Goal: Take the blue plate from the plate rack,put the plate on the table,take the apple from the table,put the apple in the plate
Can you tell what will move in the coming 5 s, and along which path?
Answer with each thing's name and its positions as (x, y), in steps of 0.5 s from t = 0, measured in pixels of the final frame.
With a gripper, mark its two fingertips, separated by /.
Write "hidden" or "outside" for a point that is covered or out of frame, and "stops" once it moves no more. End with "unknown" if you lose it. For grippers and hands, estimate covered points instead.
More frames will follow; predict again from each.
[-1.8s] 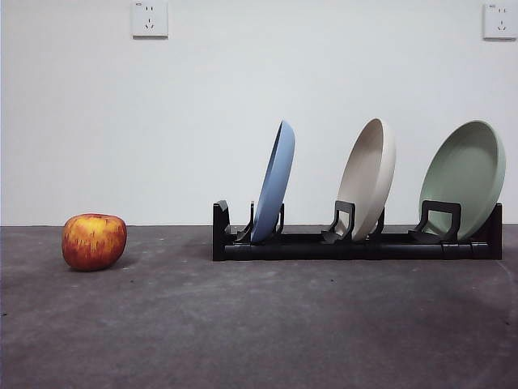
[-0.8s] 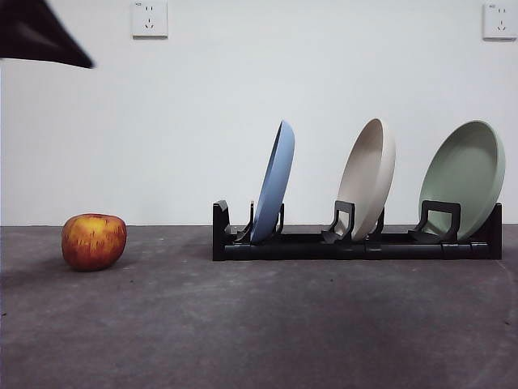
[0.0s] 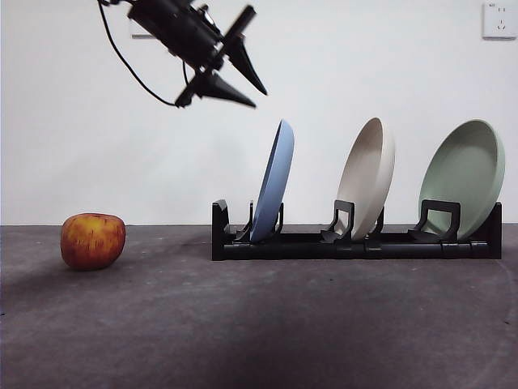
blue plate: (273, 182) (273, 182) (269, 181) (268, 163) (279, 81) (283, 2) (203, 27) (207, 231) (226, 265) (228, 309) (228, 312)
left gripper: (256, 106)/(267, 95) (276, 143)/(306, 123) (274, 138)/(294, 130) (271, 114)/(285, 117) (267, 47)/(283, 52) outside outside (247, 212)/(262, 235) (269, 264)/(284, 289) (228, 234)/(298, 272) outside
right gripper: outside outside outside outside outside outside outside outside outside (506, 53)/(508, 55) (398, 42)/(401, 44)

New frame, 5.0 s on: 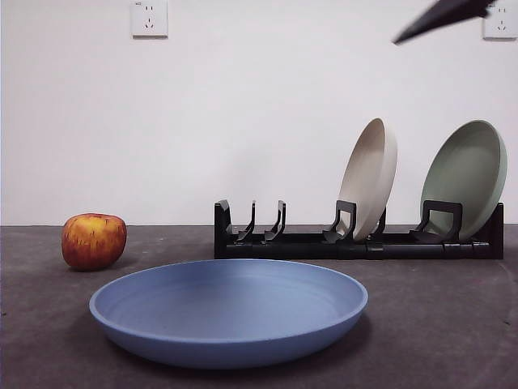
red and yellow apple: (94, 241) (94, 241) (94, 241) (93, 241) (90, 242) (91, 242) (125, 154) (204, 176) (220, 261) (217, 274) (223, 273)
right gripper: (393, 41)/(397, 44) (190, 80)/(240, 102) (87, 129)/(158, 149) (54, 189)/(129, 202) (36, 237)/(113, 250) (48, 249)/(117, 258) (83, 167)/(159, 171) (154, 190)/(240, 195) (166, 276)/(252, 277) (153, 254)/(259, 256) (340, 43)/(360, 47)

